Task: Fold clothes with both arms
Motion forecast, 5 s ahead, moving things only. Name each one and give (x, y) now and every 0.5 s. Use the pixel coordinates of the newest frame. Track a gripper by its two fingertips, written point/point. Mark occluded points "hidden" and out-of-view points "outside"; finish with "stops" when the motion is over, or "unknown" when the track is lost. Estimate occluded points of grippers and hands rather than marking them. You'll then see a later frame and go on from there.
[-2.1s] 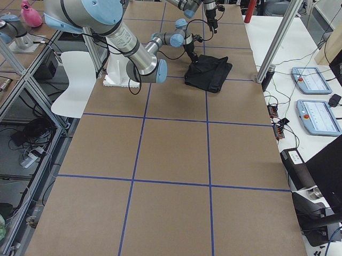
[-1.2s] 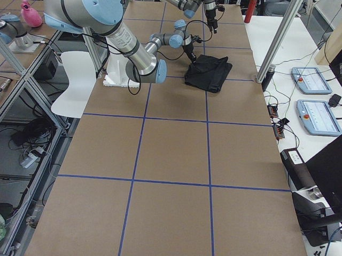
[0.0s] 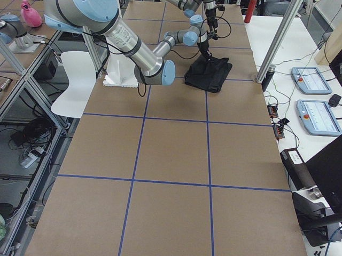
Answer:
robot's left gripper: (211, 31)/(215, 33) (210, 30)/(214, 32) (210, 30)/(214, 32) (210, 30)/(214, 32) (211, 29)/(214, 31) (210, 21)/(212, 24) (210, 10)/(209, 14) outside/(207, 4) outside outside outside
robot's right gripper: (208, 63)/(209, 63) (217, 74)/(218, 74) (221, 84)/(221, 84) (222, 85)/(224, 86) (224, 82)/(231, 88) (228, 94)/(236, 104) (224, 111)/(230, 124) (220, 124)/(224, 139) (218, 133)/(221, 149) (208, 146)/(209, 163) (201, 151)/(200, 168)

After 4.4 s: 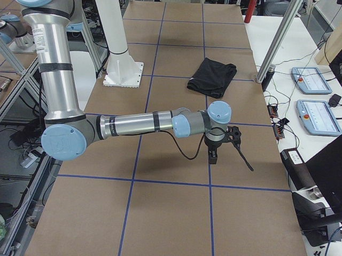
robot's left gripper: outside outside outside outside stops
robot's right gripper: (209, 145)/(211, 162) (201, 152)/(201, 169) (197, 146)/(195, 163) (192, 149)/(191, 167) (185, 153)/(184, 171) (182, 157)/(182, 176) (181, 160)/(181, 179) (180, 165)/(180, 185) stops

